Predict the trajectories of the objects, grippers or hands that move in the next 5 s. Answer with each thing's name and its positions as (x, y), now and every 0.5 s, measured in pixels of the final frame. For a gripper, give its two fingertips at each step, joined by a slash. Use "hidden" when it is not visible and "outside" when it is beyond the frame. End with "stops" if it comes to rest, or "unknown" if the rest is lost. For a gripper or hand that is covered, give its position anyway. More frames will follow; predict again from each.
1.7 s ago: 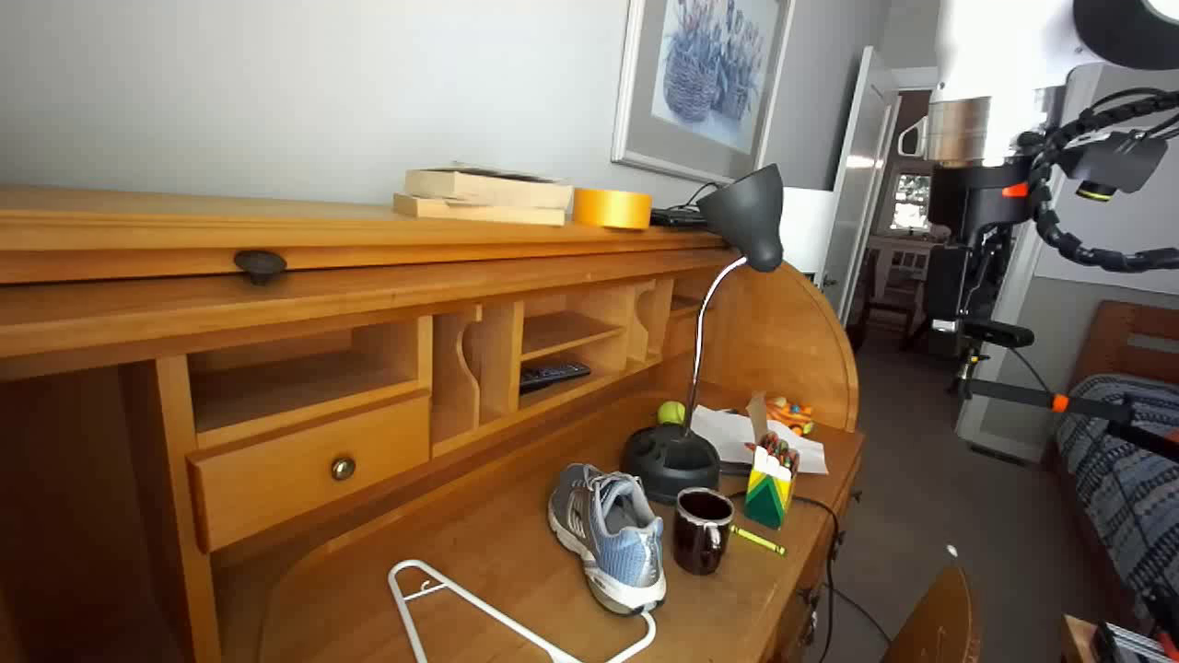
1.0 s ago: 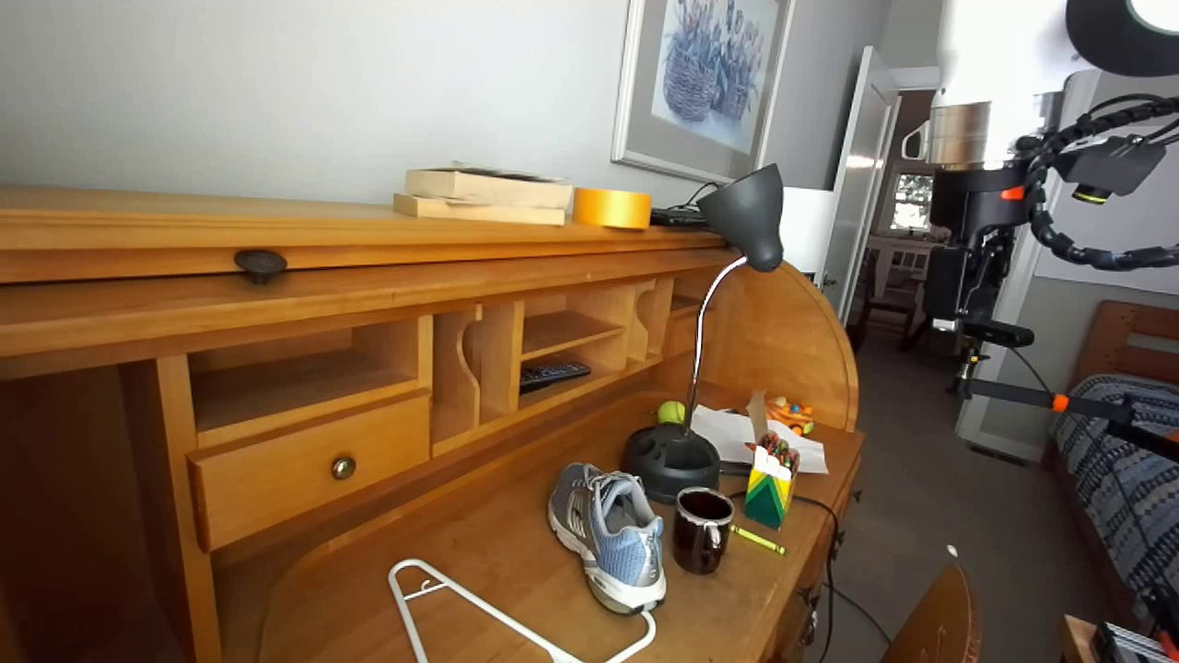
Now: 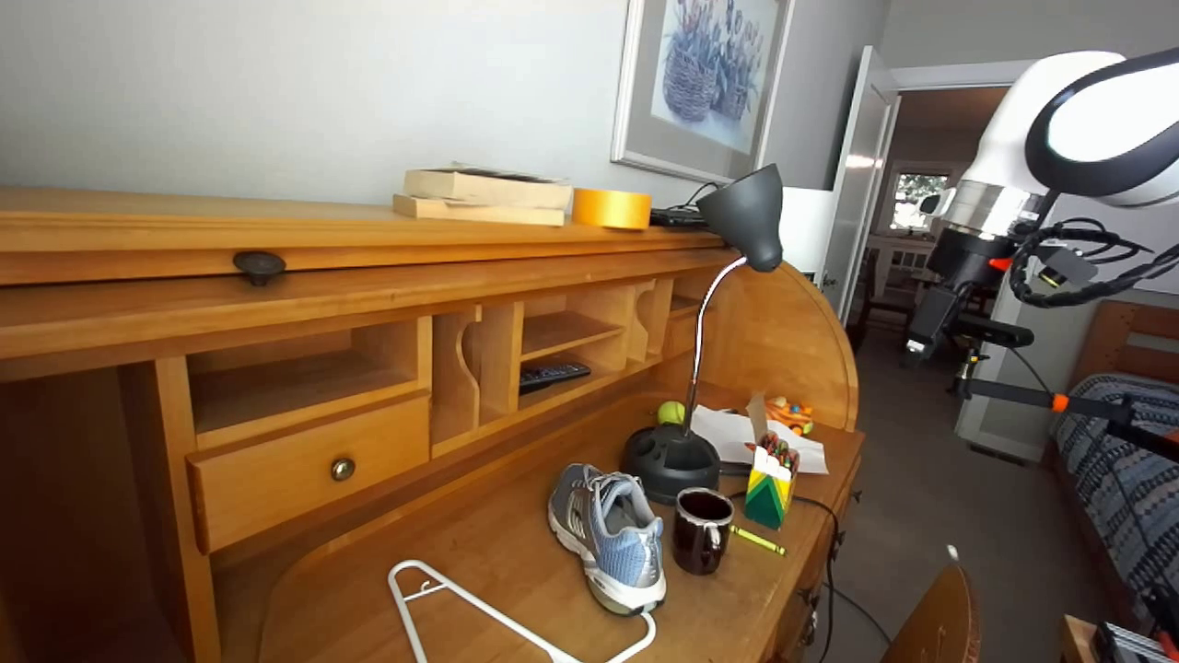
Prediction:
gripper: (919, 356)/(906, 369) (900, 380)/(890, 396) (858, 395)/(847, 413) (830, 412)/(816, 431) (819, 432)/(808, 451) (811, 445)/(802, 463) (800, 446)/(792, 463) (795, 447)/(787, 462) (794, 447)/(787, 463) (798, 451)/(791, 466) (803, 455)/(796, 469)

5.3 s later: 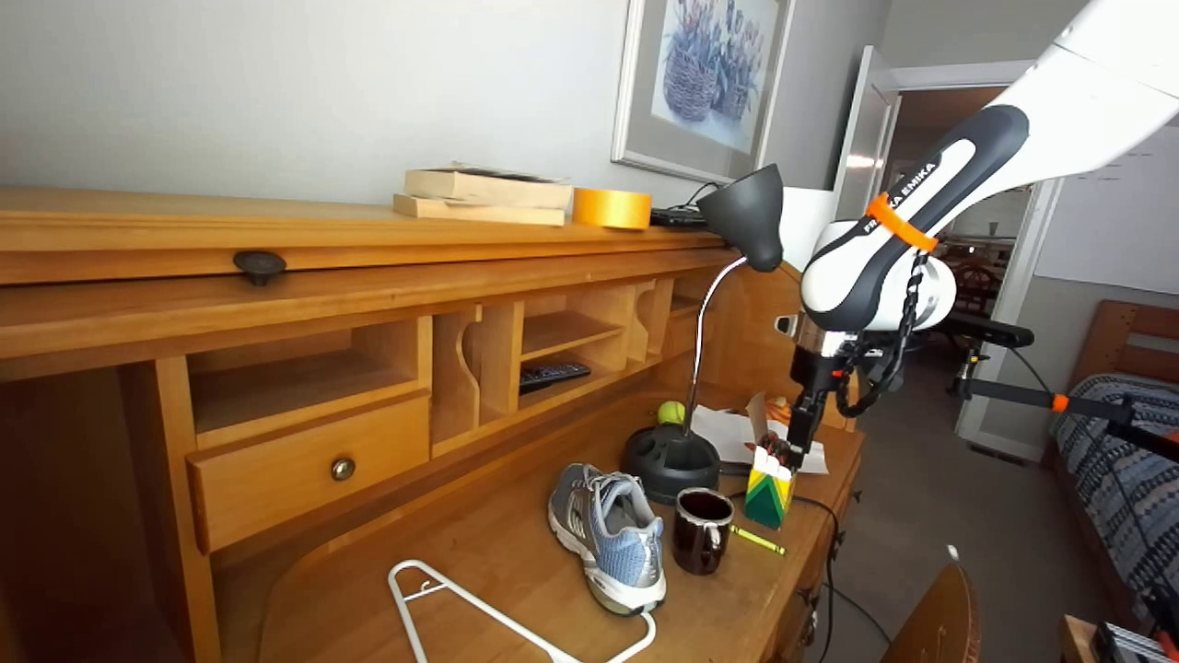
gripper: (803, 450)/(796, 464) (808, 447)/(801, 459) (823, 457)/(812, 467) (826, 459)/(812, 467) (824, 453)/(805, 462) (821, 449)/(798, 457) (828, 441)/(790, 452) (822, 453)/(797, 460) (819, 461)/(793, 469) stops

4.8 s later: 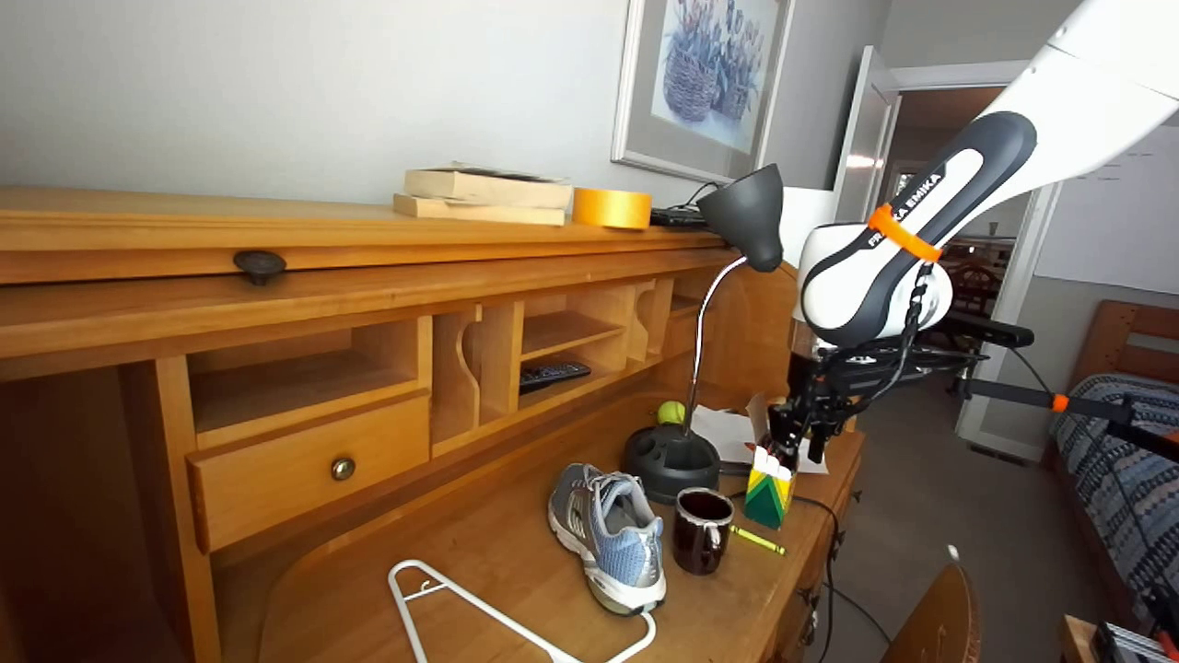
gripper: (814, 459)/(791, 465) (814, 463)/(790, 470) (811, 463)/(791, 469) (808, 466)/(796, 469) (804, 466)/(801, 467) (805, 463)/(802, 464) (806, 456)/(802, 457) (804, 445)/(801, 446) stops

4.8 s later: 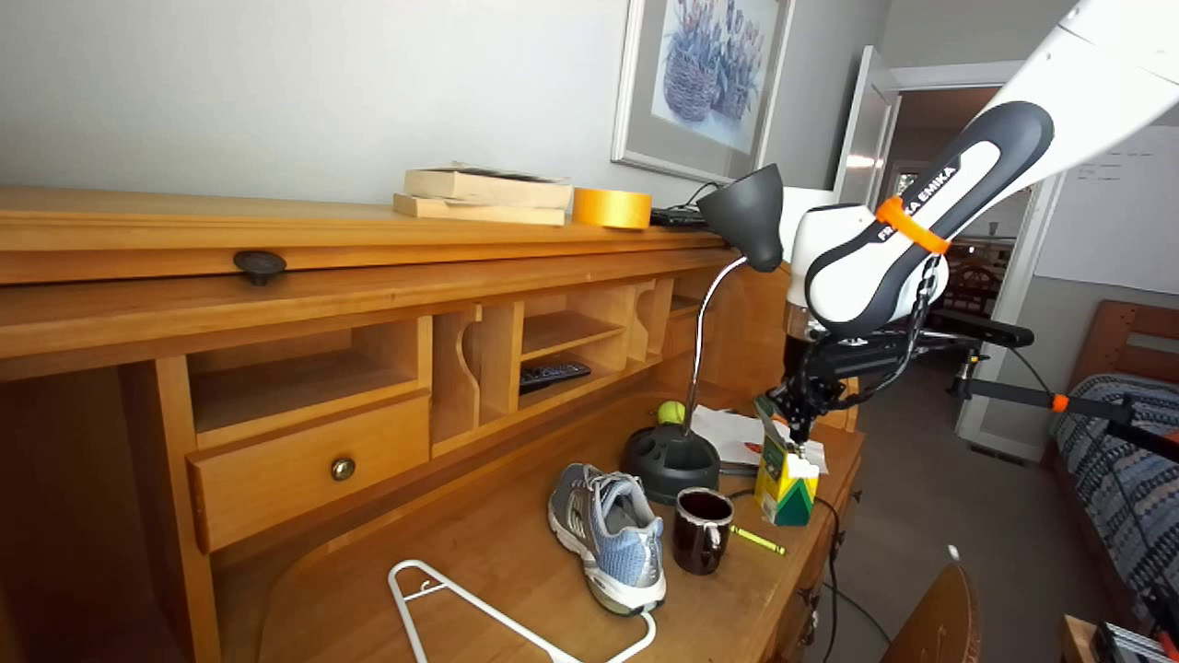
green crayon: (799, 464) (799, 448) (798, 433) (797, 419) (794, 433) (791, 447) (771, 450) (743, 448) (724, 457) (711, 472) (707, 495)
gripper: (801, 438)/(798, 439) (799, 429)/(796, 430) (795, 397)/(792, 398) (799, 388)/(795, 389) (811, 397)/(808, 399) (799, 416)/(797, 417) (778, 429)/(775, 431) (746, 416)/(744, 418) (726, 426)/(724, 428) (715, 440)/(713, 442) (712, 466)/(710, 468)

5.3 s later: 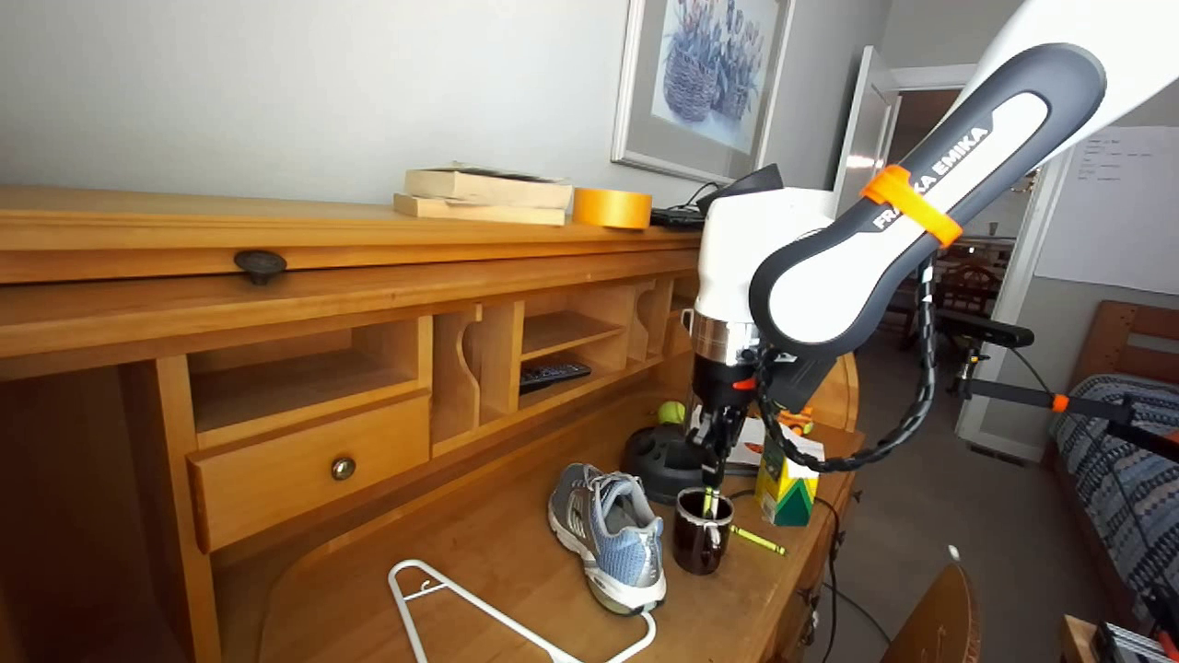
gripper: (714, 479)/(712, 482) (717, 492)/(714, 495) (725, 479)/(706, 503) (775, 483)/(754, 517) (811, 487)/(800, 523) (810, 488)/(799, 523) (799, 511)/(785, 548) (815, 528)/(804, 568) (812, 518)/(801, 558) (798, 508)/(780, 544) (781, 510)/(758, 544)

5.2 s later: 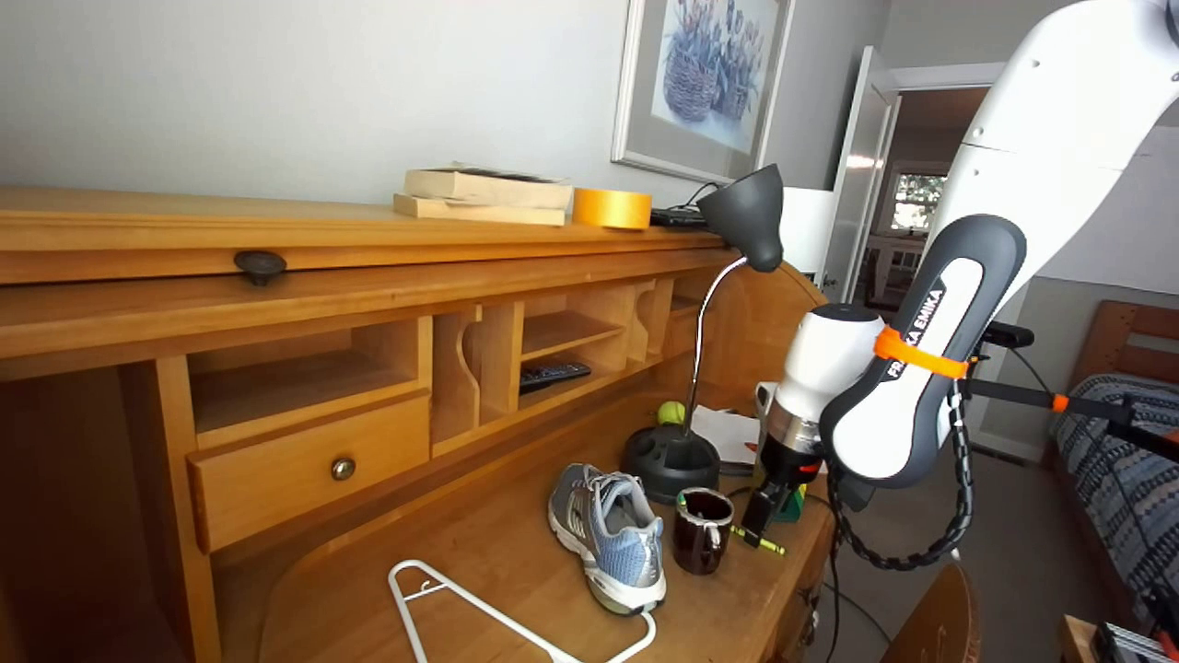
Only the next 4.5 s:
green crayon: (693, 523) (689, 523) (684, 523) (680, 524) (676, 525) stops
dark brown mug: (702, 530) (697, 529) (692, 529) (686, 530) (682, 530) stops
gripper: (776, 509)/(752, 541) (764, 507)/(738, 538) (752, 511)/(726, 543) (747, 511)/(721, 543) (739, 514)/(716, 544) (728, 519)/(716, 534) (725, 519)/(716, 530) (733, 514)/(708, 541) (727, 523)/(708, 541) (723, 530)/(719, 533)

